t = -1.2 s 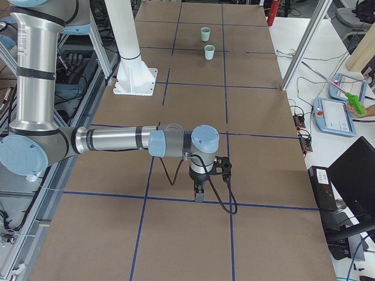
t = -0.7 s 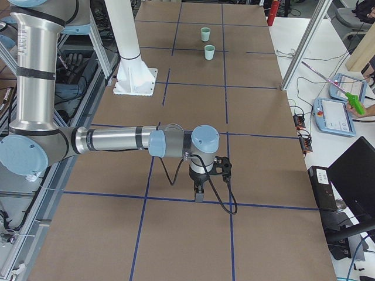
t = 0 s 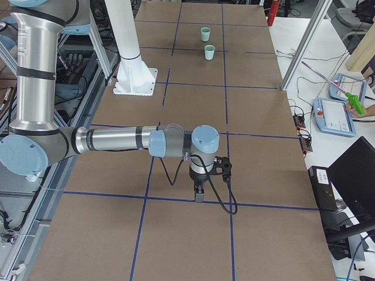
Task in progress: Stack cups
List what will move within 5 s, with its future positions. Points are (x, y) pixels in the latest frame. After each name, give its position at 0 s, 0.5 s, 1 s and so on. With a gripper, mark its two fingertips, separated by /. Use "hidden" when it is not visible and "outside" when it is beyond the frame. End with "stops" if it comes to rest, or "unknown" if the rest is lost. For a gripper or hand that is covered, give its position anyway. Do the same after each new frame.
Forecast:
mint green cup: (205, 34) (205, 34) (205, 34) (205, 34) (205, 34) (206, 33) (215, 34) (215, 36) (213, 38) (211, 40) (210, 45)
right gripper: outside outside outside (206, 31)/(203, 30) (205, 30)/(203, 30) (205, 30)/(204, 29) (212, 30)/(211, 29) (213, 32)/(212, 31) (211, 34)/(210, 33) (210, 37)/(208, 36) (209, 38)/(207, 36)

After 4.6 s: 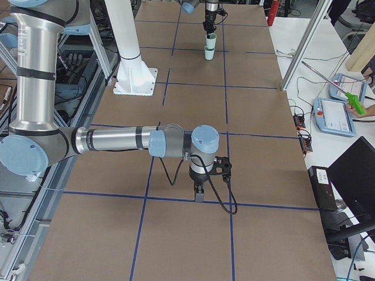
mint green cup: (211, 41) (210, 47) (210, 50) stops
right gripper: (209, 37)/(208, 36) (210, 38)/(207, 36) (210, 33)/(207, 31) (209, 19)/(208, 17) (209, 11)/(208, 9) outside outside outside outside outside outside

